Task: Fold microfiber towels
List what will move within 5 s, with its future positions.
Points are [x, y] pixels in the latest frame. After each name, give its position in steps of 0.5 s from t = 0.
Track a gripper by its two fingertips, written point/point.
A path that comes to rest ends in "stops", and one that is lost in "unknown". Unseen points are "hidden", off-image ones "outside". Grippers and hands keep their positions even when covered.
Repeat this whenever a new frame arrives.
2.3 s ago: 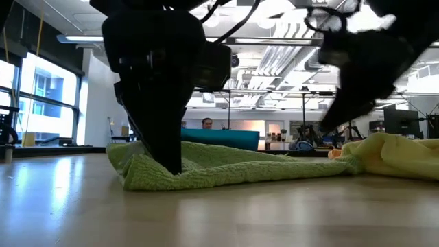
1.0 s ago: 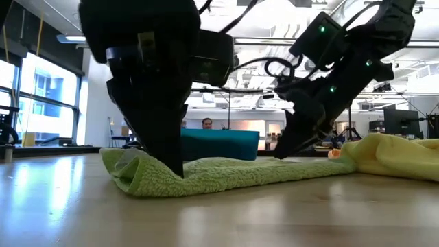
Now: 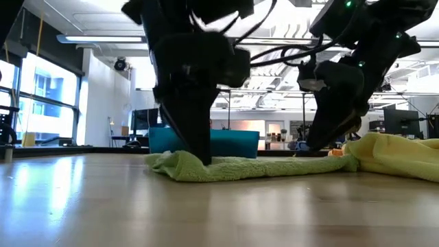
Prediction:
green microfiber towel: [244, 167] [234, 168] [218, 170] [207, 171] [214, 170] [216, 171] [216, 171] [229, 169] [253, 167] [266, 158] [268, 147]
robot's left gripper: [202, 159]/[204, 158] [161, 164]/[161, 164] [144, 169]/[144, 169] [177, 156]/[178, 155] [182, 152]/[184, 151] [182, 152]/[183, 151] [181, 152]/[183, 151] [202, 131]/[204, 129] [189, 83]/[189, 77] [157, 84]/[154, 80] [101, 30]/[95, 24]
robot's right gripper: [307, 147]/[310, 152] [302, 150]/[305, 155] [301, 161]/[304, 162] [302, 163]/[305, 166] [300, 163]/[307, 168] [291, 154]/[298, 155] [298, 169]/[306, 169] [305, 177]/[306, 177] [311, 165]/[311, 165] [307, 128]/[307, 128] [267, 117]/[267, 117]

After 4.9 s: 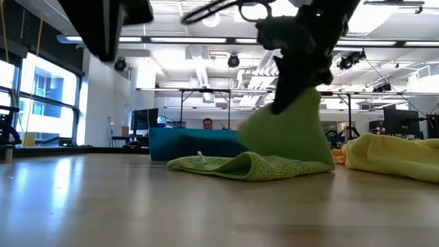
green microfiber towel: [272, 146] [255, 150] [246, 158] [239, 165] stops
robot's left gripper: [102, 50]/[96, 45] outside outside outside [122, 5]/[118, 1] [181, 30]/[182, 28] [204, 68]/[205, 67] [212, 101]/[210, 101] [231, 140]/[222, 148] [235, 148]/[223, 164] [231, 167]/[225, 176]
robot's right gripper: [275, 113]/[275, 113] [246, 127]/[246, 127] [220, 107]/[228, 114] [268, 68]/[264, 72] [336, 86]/[332, 88] [337, 76]/[332, 84] [343, 63]/[336, 71] [342, 58]/[336, 68] [343, 69]/[337, 78] [344, 73]/[338, 81] [344, 74]/[338, 82]

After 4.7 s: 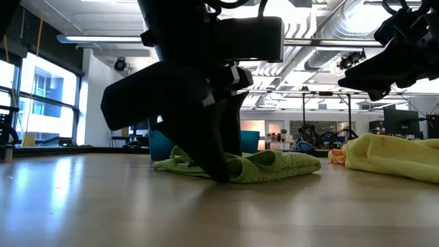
green microfiber towel: [239, 165] [236, 167] [255, 144] [247, 134] [240, 125] [231, 125] [221, 131] [211, 138] stops
robot's left gripper: [235, 159]/[223, 176] [230, 172]/[230, 173] [264, 119]/[264, 119] [267, 89]/[267, 89] [240, 103]/[241, 102] [205, 104]/[206, 105] [190, 105]/[192, 105] [187, 101]/[194, 104] [225, 86]/[232, 87] [241, 67]/[250, 66] [311, 41]/[329, 32]

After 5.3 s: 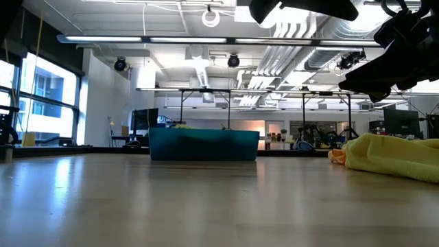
yellow microfiber towel: [401, 158] [401, 158] [401, 158] [401, 158] [401, 158] [401, 158] [401, 158] [401, 158] [384, 158] [354, 159] [331, 160]
robot's left gripper: [356, 6]/outside outside outside [167, 27]/[165, 24] outside outside outside outside stops
robot's right gripper: [345, 77]/[339, 85] [345, 77]/[339, 85] [346, 81]/[340, 88] [346, 79]/[339, 86] [334, 73]/[332, 79] [326, 61]/[323, 69] [334, 104]/[336, 110] [386, 131]/[383, 134] [372, 167]/[364, 168] [279, 117]/[278, 121] outside/[425, 134]

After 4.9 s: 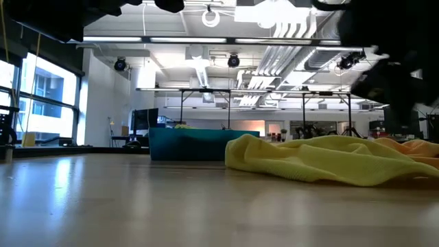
yellow microfiber towel: [331, 160] [331, 160] [321, 152] [306, 140] [288, 129] [260, 122] [230, 120] [229, 121] [227, 119] [224, 113] [228, 108]
robot's left gripper: outside outside outside outside outside outside [207, 44]/[211, 41] [199, 67]/[204, 65] [202, 62]/[207, 60] [187, 90]/[190, 89] [188, 97]/[188, 97]
robot's right gripper: [419, 106]/[395, 121] outside outside [397, 144]/[396, 144] [268, 61]/[268, 61] [238, 52]/[238, 52] [225, 48]/[225, 48] [223, 46]/[224, 46] [221, 42]/[221, 42] [218, 31]/[218, 31] outside

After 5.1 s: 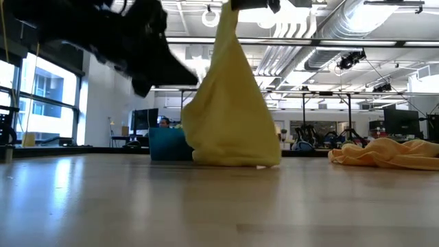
yellow microfiber towel: [230, 107] [218, 110] [208, 112] [203, 109] [204, 114] [203, 112] [203, 111] [203, 110] [204, 109] [206, 107] [205, 101]
robot's left gripper: [195, 79]/[196, 78] [214, 24]/[220, 15] [196, 35]/[208, 33] [179, 45]/[192, 47] [158, 38]/[172, 41] [172, 63]/[186, 65] [189, 56]/[204, 60] [182, 56]/[189, 60] [184, 78]/[184, 79] [184, 100]/[184, 100] [158, 136]/[161, 138]
robot's right gripper: [227, 6]/[227, 6] [217, 9]/[217, 9] [206, 18]/[207, 18] [200, 11]/[200, 11] [203, 21]/[203, 21] [204, 16]/[204, 17] [202, 18]/[202, 18] [202, 14]/[202, 14] outside outside outside

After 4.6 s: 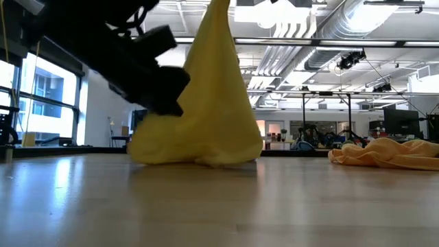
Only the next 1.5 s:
yellow microfiber towel: [206, 107] [205, 99] [204, 92] [204, 86]
robot's left gripper: [179, 108]/[179, 108] [158, 135]/[162, 137] [155, 121]/[155, 121] [149, 15]/[149, 15]
robot's right gripper: outside outside [243, 22]/[243, 22] [302, 6]/[302, 6]

